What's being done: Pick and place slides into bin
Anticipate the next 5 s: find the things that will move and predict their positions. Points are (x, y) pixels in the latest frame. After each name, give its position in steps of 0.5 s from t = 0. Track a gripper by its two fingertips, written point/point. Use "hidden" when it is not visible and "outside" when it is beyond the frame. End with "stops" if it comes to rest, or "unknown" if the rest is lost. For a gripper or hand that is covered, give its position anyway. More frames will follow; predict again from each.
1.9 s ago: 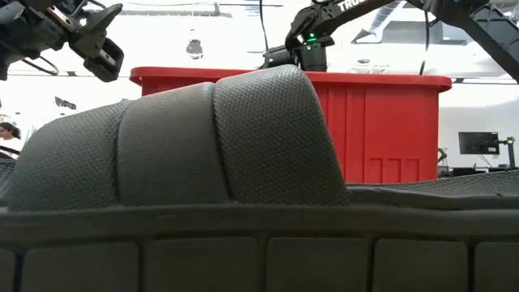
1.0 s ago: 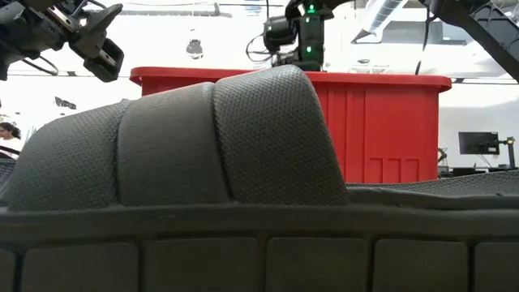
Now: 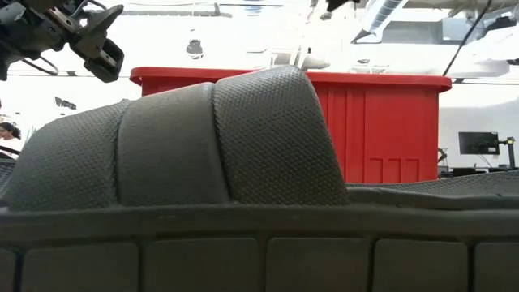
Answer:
robot's right gripper: (327, 5)/(327, 12) outside outside outside outside (467, 14)/(456, 48) outside/(509, 30) outside outside outside/(508, 109) outside

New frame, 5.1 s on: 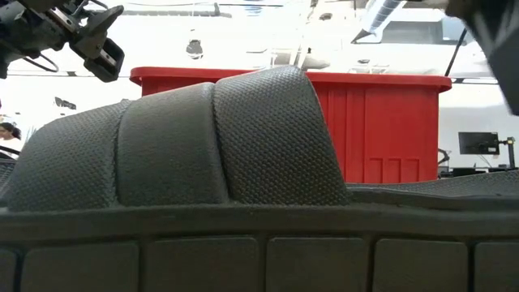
dark gray slide sandal: (296, 203) (298, 201) (300, 196) (297, 198) (300, 178) (297, 112) (282, 64) (260, 29) (244, 1) (255, 11) (264, 30)
robot's left gripper: (120, 5)/outside (119, 5)/outside (119, 5)/outside (119, 6)/outside (119, 9)/outside (119, 16)/outside stops
robot's right gripper: outside outside outside outside (516, 145)/(515, 145) (452, 76)/(452, 76) outside outside outside outside (288, 22)/(288, 22)

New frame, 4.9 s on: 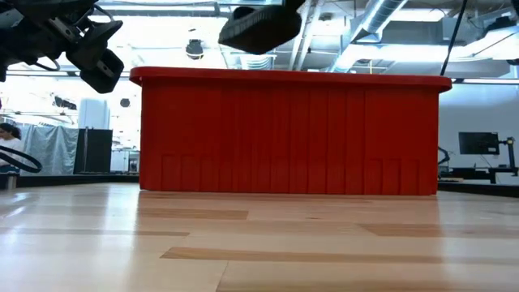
dark gray slide sandal: (261, 28) (277, 42) (293, 57) (309, 71) hidden hidden hidden hidden hidden hidden hidden
robot's left gripper: (119, 20)/outside (115, 22)/outside (111, 32)/(90, 8) stops
robot's right gripper: (289, 16)/(289, 16) (289, 48)/(289, 48) (303, 43)/(303, 43) (313, 51)/(313, 51) (316, 62)/(316, 62) (330, 88)/(330, 88) (329, 97)/(329, 97) (328, 98)/(328, 98) (325, 116)/(325, 116) (323, 124)/(323, 124) (322, 134)/(322, 134)

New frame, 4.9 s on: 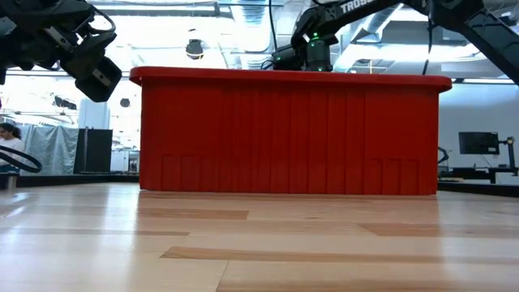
robot's left gripper: (112, 32)/(91, 9) (112, 32)/(91, 9) (112, 32)/(91, 9) (112, 32)/(91, 9) (111, 38)/(90, 15) (111, 37)/(90, 14) (111, 37)/(90, 14) (111, 37)/(90, 15) (113, 25)/(91, 1) outside outside
robot's right gripper: (324, 134)/(324, 134) (323, 133)/(323, 133) (322, 133)/(321, 134) (321, 133)/(320, 134) (318, 132)/(317, 135) (321, 132)/(319, 134) (329, 131)/(327, 133) (319, 112)/(317, 114) (308, 68)/(308, 70) (325, 3)/(327, 10) outside

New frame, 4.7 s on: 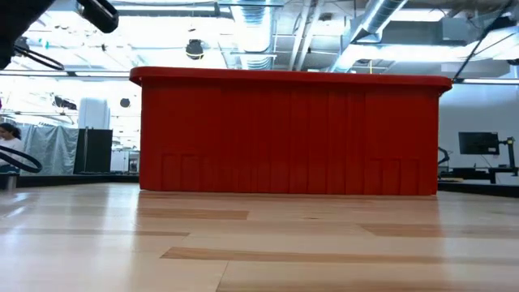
robot's left gripper: outside outside outside (87, 20)/outside (103, 27)/(80, 10) (106, 30)/(83, 13) (108, 48)/(88, 32) (96, 94)/(76, 83) (95, 98)/(74, 87) stops
robot's right gripper: outside outside outside outside outside outside/(455, 28) (505, 7)/(456, 39) stops

